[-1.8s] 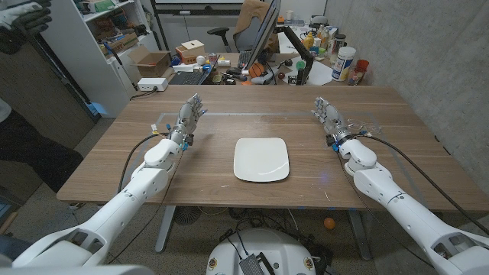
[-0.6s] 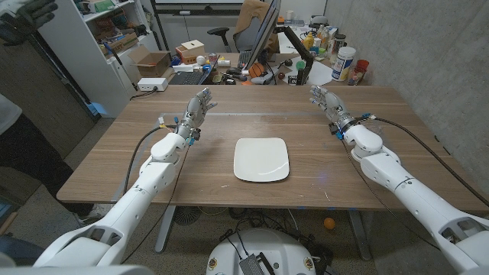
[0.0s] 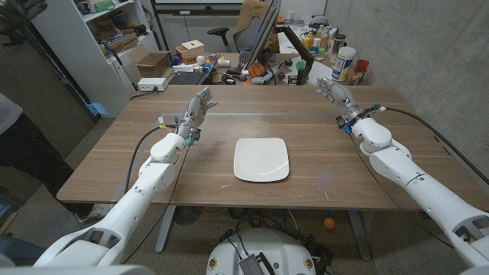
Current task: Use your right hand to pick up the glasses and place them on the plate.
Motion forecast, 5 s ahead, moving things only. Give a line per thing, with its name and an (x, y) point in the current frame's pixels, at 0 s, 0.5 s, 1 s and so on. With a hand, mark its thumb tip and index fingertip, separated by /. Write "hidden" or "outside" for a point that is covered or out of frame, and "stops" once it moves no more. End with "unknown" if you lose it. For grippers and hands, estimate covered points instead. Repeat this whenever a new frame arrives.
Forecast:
left robot hand: (217, 102)/(208, 87) (217, 102)/(208, 86) (219, 100)/(209, 84) (219, 99)/(210, 84) (220, 99)/(211, 84) (221, 99)/(212, 84) (221, 100)/(212, 84) (222, 100)/(214, 84) (224, 101)/(217, 85) stops
right robot hand: (316, 90)/(318, 79) (324, 84)/(324, 72) (334, 77)/(331, 65) (340, 74)/(336, 61) (344, 70)/(342, 58) (346, 65)/(347, 58) (347, 67)/(353, 59) (349, 70)/(356, 61) (352, 78)/(362, 65) (356, 84)/(366, 70) (360, 91)/(369, 74)
gloved human hand on the right: (24, 2)/(43, 1) (23, 0)/(43, 1) (23, 0)/(44, 1) (22, 0)/(43, 1) (22, 0)/(42, 1) (22, 0)/(40, 1) (23, 3)/(40, 0) (35, 10)/(61, 0) (46, 23)/(72, 4) (51, 34)/(77, 11) (55, 43)/(81, 19)

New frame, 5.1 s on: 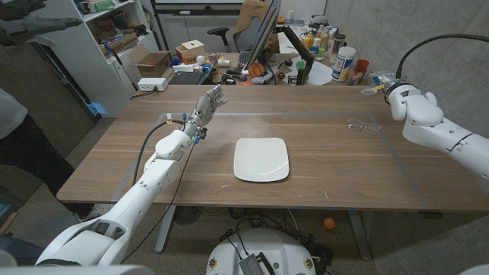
right robot hand: (361, 92)/(370, 75) (364, 99)/(373, 81) (364, 106)/(372, 86) (363, 111)/(371, 92) (361, 116)/(371, 98) (359, 121)/(370, 103) (357, 125)/(369, 108) (356, 129)/(368, 113) (356, 132)/(368, 118) (358, 133)/(367, 121) (360, 133)/(365, 124)
gloved human hand on the left: (23, 2)/(44, 0) (24, 2)/(45, 0) (26, 1)/(47, 0) (28, 1)/(48, 1) (30, 0)/(50, 1) (32, 0)/(52, 2) stops
gloved human hand on the right: (56, 44)/(83, 21) (57, 51)/(87, 32) (57, 58)/(90, 40) (59, 62)/(92, 46) (61, 65)/(95, 52) (63, 69)/(97, 57) (63, 73)/(99, 63) (65, 77)/(100, 68) (66, 78)/(101, 73) (68, 80)/(100, 77) (72, 81)/(95, 79)

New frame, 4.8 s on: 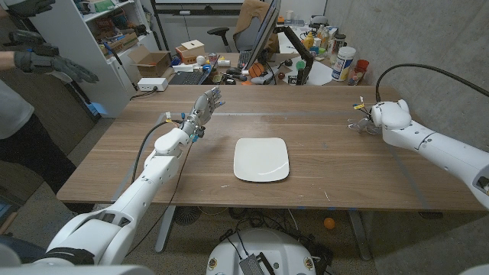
clear-framed glasses: (364, 127) (366, 125) (368, 124) (367, 121) (366, 117) (364, 113) (360, 107) (352, 101) (343, 98) (332, 96) (320, 95)
right robot hand: (359, 133)/(365, 124) (363, 132)/(365, 124) (366, 131)/(364, 124) (366, 127)/(363, 119) (365, 122)/(363, 115) (365, 116)/(361, 110) (361, 110)/(358, 105) (355, 105)/(350, 99) (345, 102)/(341, 96) (334, 100)/(330, 93) (322, 99)/(319, 92)
gloved human hand on the right: (71, 81)/(99, 79) (73, 81)/(91, 78) (74, 81)/(83, 77) (69, 74)/(79, 71) (63, 67)/(75, 64) (58, 60)/(70, 58) (49, 52)/(62, 50) (41, 43)/(55, 42) (32, 35)/(46, 34) (25, 28)/(37, 26) (20, 22)/(31, 21)

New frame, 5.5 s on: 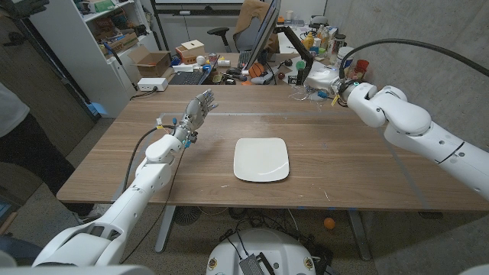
clear-framed glasses: (306, 95) (292, 97) (281, 104) (273, 114) (268, 124) (265, 132) (263, 138) (264, 141) (266, 145) (266, 151) (267, 155)
right robot hand: (309, 99)/(305, 92) (295, 101)/(291, 94) (285, 106)/(280, 100) (277, 116)/(273, 109) (273, 125)/(268, 119) (269, 132)/(264, 128) (267, 137)/(262, 134) (267, 140)/(262, 137) (268, 144)/(263, 141) (268, 150)/(264, 147) (268, 155)/(263, 151)
gloved human hand on the right: (17, 19)/(27, 18) (16, 19)/(26, 17) (15, 20)/(25, 19) outside outside outside outside outside (10, 49)/(20, 53) (9, 53)/(20, 57) (9, 56)/(19, 61)

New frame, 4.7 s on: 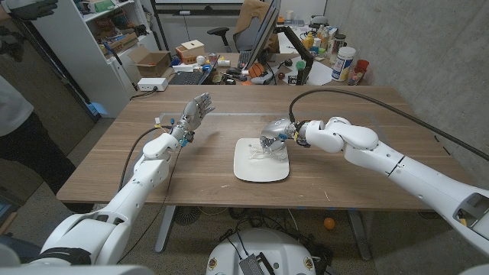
right robot hand: (268, 152)/(264, 149) (267, 157)/(263, 153) (266, 157)/(260, 152) (266, 157)/(255, 149) (265, 158)/(249, 144) (263, 159)/(247, 140) (260, 157)/(246, 137) (258, 153)/(245, 133) (256, 147)/(245, 126) (255, 140)/(244, 119) (253, 133)/(244, 111)
gloved human hand on the right: (9, 54)/(20, 59) (8, 57)/(18, 62) (8, 57)/(21, 61) (8, 56)/(26, 59) (8, 55)/(31, 54) (8, 53)/(31, 48) (7, 49)/(30, 39) (6, 42)/(27, 29) outside outside outside

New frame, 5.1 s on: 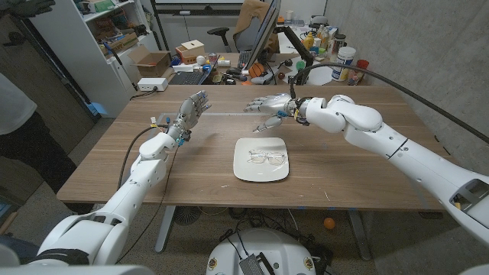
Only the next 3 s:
left robot hand: (211, 105)/(203, 91) (211, 105)/(203, 90) (211, 105)/(203, 90) (209, 105)/(202, 90) (208, 105)/(200, 90) (204, 106)/(196, 90) (200, 106)/(193, 90)
right robot hand: (253, 131)/(244, 110) (254, 123)/(246, 100) (255, 113)/(248, 91) (256, 105)/(251, 83) (257, 98)/(253, 78) (258, 93)/(255, 74) (258, 90)/(256, 73)
gloved human hand on the left: (34, 0)/(54, 2) (34, 0)/(54, 2) (32, 0)/(51, 1) (28, 0)/(47, 1) (23, 0)/(41, 1) (20, 0)/(37, 2) (18, 0)/(35, 2)

